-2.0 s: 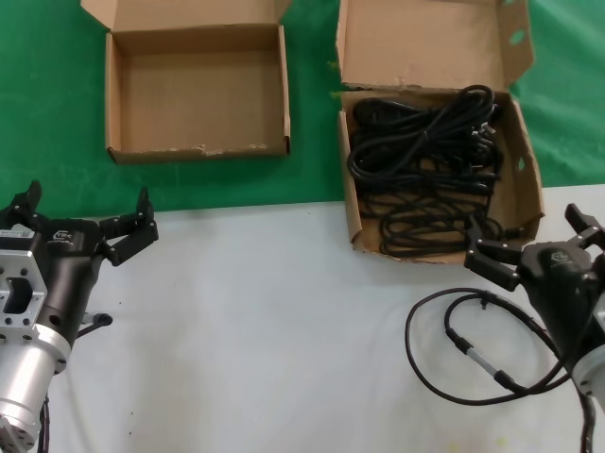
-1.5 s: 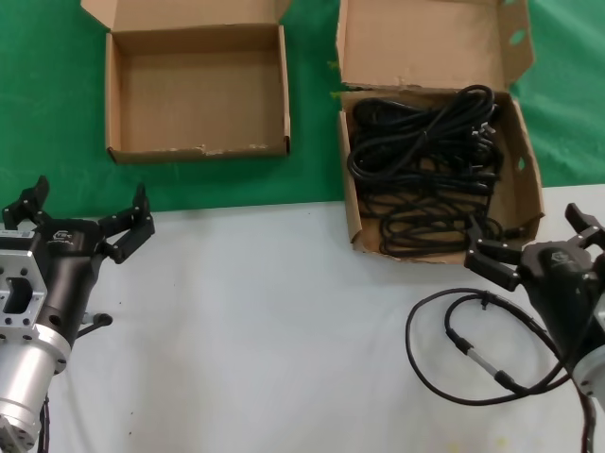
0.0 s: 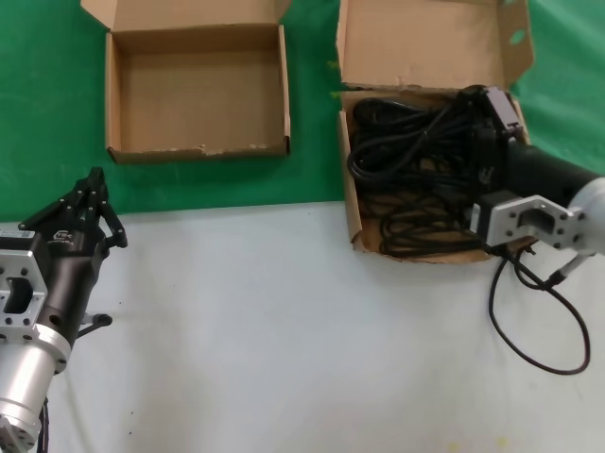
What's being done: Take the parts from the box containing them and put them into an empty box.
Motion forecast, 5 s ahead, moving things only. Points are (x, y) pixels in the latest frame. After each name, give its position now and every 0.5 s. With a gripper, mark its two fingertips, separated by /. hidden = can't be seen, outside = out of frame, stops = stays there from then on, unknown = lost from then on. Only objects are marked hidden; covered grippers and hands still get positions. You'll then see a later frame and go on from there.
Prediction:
bundled black power cable: (423, 136) (423, 136) (423, 136) (423, 135) (429, 126) (347, 74) (265, 22) (225, 23) (215, 60) (205, 97) (200, 112)
robot's right gripper: (442, 191)/(450, 100) (432, 183)/(432, 98) (424, 173)/(424, 112) (421, 162)/(420, 128) (425, 140)/(425, 127) (432, 66)/(432, 53) outside (223, 25)/(222, 12) (212, 45)/(210, 23) (278, 25)/outside (334, 60)/outside

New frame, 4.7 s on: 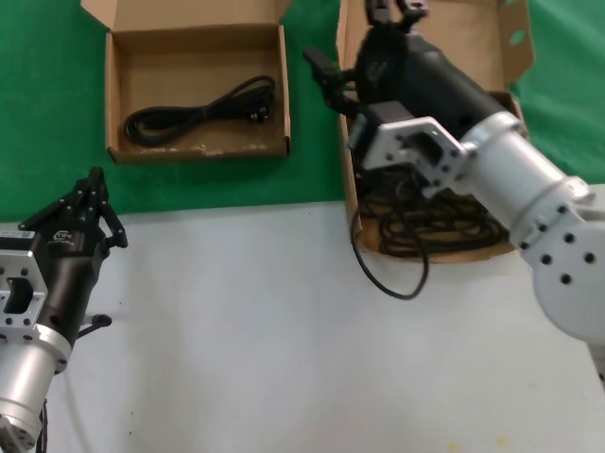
robot's left gripper: (94, 169)/(100, 170) (93, 169)/(101, 170) (81, 171)/(108, 172) (62, 176)/(120, 178) (39, 184)/(132, 187) (30, 188)/(134, 191) stops
robot's right gripper: (313, 40)/outside (335, 69)/outside (350, 100)/outside (373, 128)/(459, 46) (402, 156)/(497, 95) (434, 185)/(533, 147) (466, 213)/(565, 196) stops

